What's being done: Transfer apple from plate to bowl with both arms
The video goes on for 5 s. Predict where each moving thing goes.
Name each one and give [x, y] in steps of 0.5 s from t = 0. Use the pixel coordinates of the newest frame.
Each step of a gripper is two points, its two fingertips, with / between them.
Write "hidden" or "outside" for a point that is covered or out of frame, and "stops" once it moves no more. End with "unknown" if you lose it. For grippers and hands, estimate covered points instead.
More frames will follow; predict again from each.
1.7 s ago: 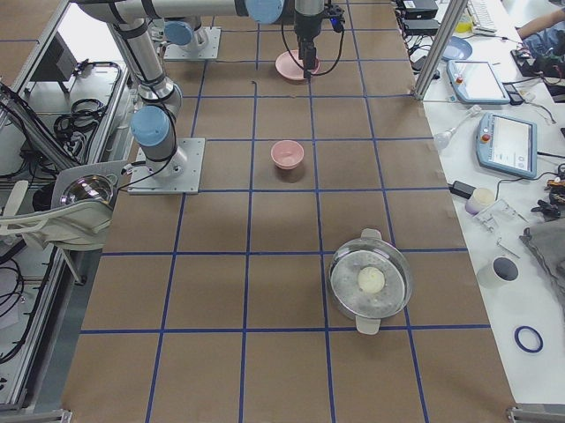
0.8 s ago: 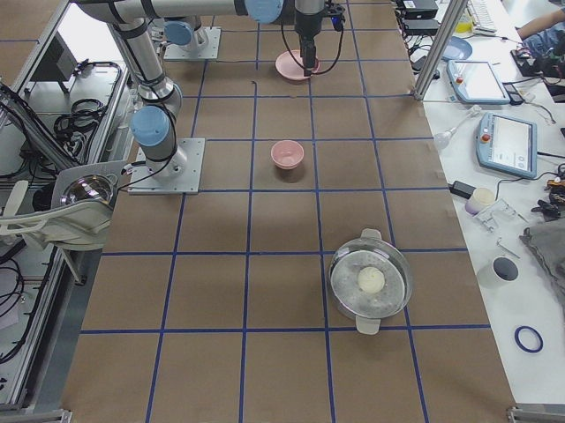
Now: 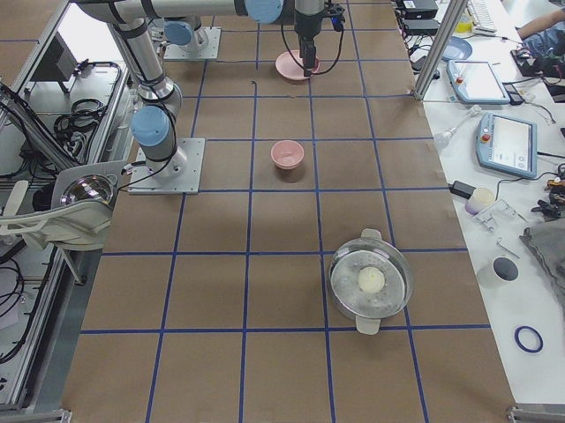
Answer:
pink bowl: [287, 154] [287, 154] [287, 154] [287, 154] [287, 154] [287, 154] [287, 154] [288, 155] [289, 155] [290, 154] [299, 132]
robot's left gripper: outside outside outside outside outside [313, 2]/[316, 13] [312, 28]/[315, 39] [310, 43]/[313, 54] [310, 49]/[314, 61] [310, 54]/[313, 65] [310, 56]/[313, 65]
robot's right gripper: [303, 59]/[307, 77] [303, 61]/[307, 78] [303, 60]/[306, 78] [303, 59]/[306, 77] [305, 68]/[308, 86] [313, 100]/[313, 119] [301, 133]/[305, 153] [294, 152]/[299, 172] [292, 161]/[297, 176] [294, 168]/[294, 169] [303, 147]/[303, 148]

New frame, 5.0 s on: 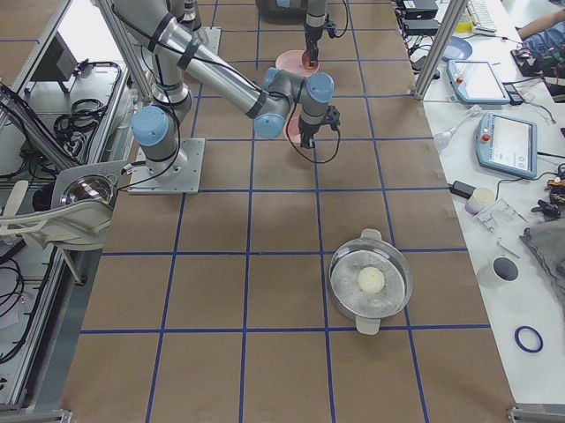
pink bowl: [299, 130] [297, 122] [295, 114] [293, 112] stops
red apple: [310, 60] [310, 53] [311, 47] hidden hidden hidden [299, 90] [294, 100] [294, 104] [293, 106] [290, 109]
robot's left gripper: [310, 56]/[313, 65] [311, 50]/[313, 59] [312, 44]/[314, 53] [313, 45]/[315, 54] [315, 56]/[318, 63] [306, 72]/[310, 80] [299, 91]/[302, 99] [295, 98]/[297, 107] [297, 98]/[299, 108] stops
robot's right gripper: [303, 145]/[303, 146] [298, 121]/[298, 122] [295, 121]/[295, 123] [301, 110]/[303, 124] [321, 94]/[325, 111] [331, 90]/[333, 108] [334, 85]/[334, 103] [335, 83]/[334, 101] [338, 83]/[337, 101] stops

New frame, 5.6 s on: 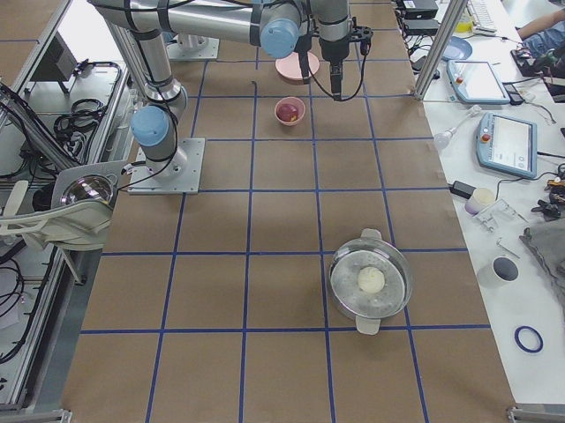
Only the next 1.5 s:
robot's left gripper: [307, 71]/[308, 83] [315, 39]/[317, 50] outside/[314, 10] outside
robot's right gripper: [339, 82]/[338, 100] [333, 82]/[332, 100] [316, 71]/[316, 88] [298, 60]/[297, 78]

